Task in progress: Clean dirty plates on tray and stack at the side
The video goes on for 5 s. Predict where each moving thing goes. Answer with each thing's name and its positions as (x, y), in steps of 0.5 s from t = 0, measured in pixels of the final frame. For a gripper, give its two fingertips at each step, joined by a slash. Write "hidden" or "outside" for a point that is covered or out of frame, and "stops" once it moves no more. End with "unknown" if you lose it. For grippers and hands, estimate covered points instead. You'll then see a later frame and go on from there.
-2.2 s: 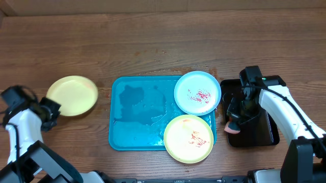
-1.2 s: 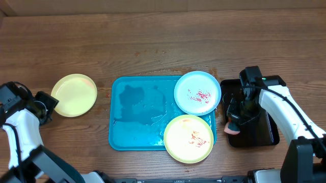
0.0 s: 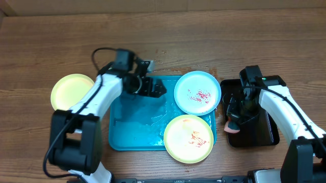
light blue plate: (198, 93) (198, 93) (198, 93) (198, 93) (199, 93) (200, 94) (202, 95) (191, 96) (178, 96) (173, 92) (166, 84)
pink and green sponge: (232, 126) (232, 127) (232, 128) (233, 128) (233, 128) (233, 128) (233, 128) (230, 124) (209, 105) (160, 96) (166, 90)
robot's left gripper: (147, 89)/(166, 91) (160, 84)/(181, 89) (167, 88)/(184, 91) (166, 89)/(183, 92) (164, 89)/(181, 91) (176, 92)/(186, 93) (181, 92)/(181, 92) (166, 94)/(167, 94) (156, 93)/(156, 93) (150, 88)/(151, 88) (146, 87)/(146, 87)
robot's right gripper: (234, 121)/(234, 121) (234, 122)/(234, 122) (234, 123)/(234, 123) (234, 123)/(235, 123) (234, 123)/(234, 123) (234, 123)/(234, 123) (234, 123)/(235, 124) (234, 123)/(234, 123) (209, 97)/(209, 97) (159, 97)/(159, 97) (167, 90)/(167, 90)

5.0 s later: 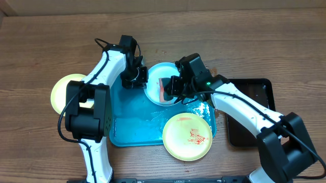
light blue plate: (166, 84) (171, 98) (171, 99) (176, 103) (188, 93) (200, 90) (200, 90) (200, 90) (200, 90) (199, 90) (189, 89)
red-stained yellow plate: (187, 137) (188, 141) (190, 143) (190, 146) (190, 146) (197, 147) stops
pink and green sponge: (166, 90) (171, 93) (165, 95) (162, 104) (185, 97) (196, 95) (196, 95) (196, 95) (195, 95) (195, 95) (191, 98)
teal tray: (162, 107) (162, 108) (162, 107) (163, 107) (164, 107) (174, 104) stops
robot's left gripper: (146, 87)/(146, 87) (150, 96)/(150, 96) (150, 96)/(150, 96) (154, 97)/(154, 97) (159, 95)/(159, 95) (155, 94)/(155, 94) (163, 89)/(171, 89) (178, 90)/(183, 90) (179, 93)/(182, 93) (178, 93)/(178, 93) (167, 95)/(167, 95)
robot's right gripper: (167, 90)/(167, 90) (172, 91)/(172, 91) (163, 96)/(163, 96) (165, 108)/(165, 108) (187, 99)/(187, 99) (198, 97)/(198, 97) (197, 97)/(197, 97) (197, 96)/(197, 97) (197, 97)/(197, 97) (196, 96)/(196, 96) (194, 101)/(194, 101)

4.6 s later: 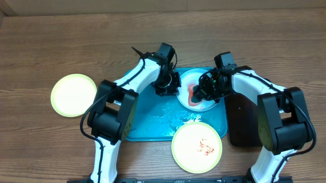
light blue plate: (199, 90) (189, 89) (187, 89) (186, 91) stops
pink and green sponge: (195, 95) (193, 97) (195, 95) (183, 95) (191, 86) (188, 96) (182, 95) (176, 87) (193, 91) (191, 99) (192, 95)
robot's left gripper: (177, 94)/(177, 94) (167, 95)/(167, 95) (166, 96)/(166, 96) stops
robot's right gripper: (195, 96)/(195, 96) (197, 101)/(197, 101) (193, 92)/(193, 92) (177, 90)/(177, 90) (197, 86)/(197, 86) (199, 94)/(199, 94) (170, 102)/(170, 102) (181, 83)/(181, 83) (199, 89)/(199, 89) (198, 98)/(198, 98) (177, 101)/(177, 101)

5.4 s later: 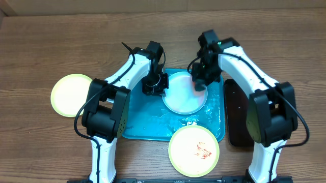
light blue plate: (185, 93) (181, 94) (160, 79) (144, 83) (143, 78) (145, 72) (146, 74) (147, 82) (124, 70) (94, 87) (72, 98)
pink and green sponge: (199, 85) (216, 77) (227, 78) (229, 77) (231, 77) stops
robot's left gripper: (164, 96)/(164, 96) (158, 97)/(158, 97) (139, 78)/(139, 78) (122, 76)/(123, 76) (132, 74)/(132, 74) (136, 64)/(136, 64) (137, 64)/(137, 64) (127, 76)/(127, 76) (101, 75)/(102, 75) (75, 108)/(75, 108) (66, 122)/(66, 122)
robot's right gripper: (198, 82)/(198, 82) (218, 71)/(218, 71) (227, 71)/(227, 72) (228, 71)/(229, 71) (231, 71)/(231, 71) stops

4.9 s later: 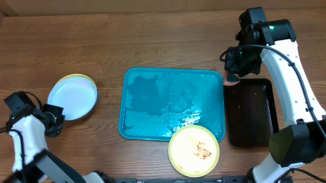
robot's left gripper: (63, 120)/(63, 120) (61, 117)/(61, 116) (70, 107)/(76, 99) (131, 91)/(141, 92) (164, 109)/(174, 117) (162, 120)/(171, 128) (164, 126)/(176, 136) (166, 141)/(177, 152) (166, 143)/(175, 151) (167, 144)/(176, 151) (172, 146)/(172, 146)

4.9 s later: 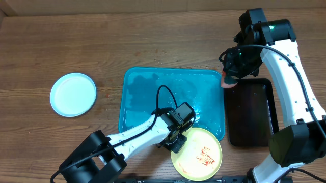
red-stained yellow plate: (197, 154) (188, 124) (175, 105) (175, 102) (179, 106) (179, 105) stops
pink and green sponge: (229, 80) (229, 80) (225, 77) (223, 76) (223, 76) (196, 95) (179, 105) (188, 99) (186, 101) (178, 106) (178, 110)
robot's left gripper: (173, 147)/(173, 147) (164, 114)/(164, 114) (146, 95)/(146, 95) (155, 104)/(157, 104) (158, 102)/(158, 102) (159, 103)/(159, 103) (159, 103)/(159, 103) stops
robot's right gripper: (229, 74)/(229, 74) (229, 74)/(229, 74) (226, 73)/(226, 73) (224, 73)/(225, 73) (224, 73)/(224, 73) (199, 91)/(199, 91) (170, 112)/(170, 112) (193, 97)/(193, 97) (195, 107)/(195, 107) (180, 102)/(180, 102) (195, 105)/(195, 105)

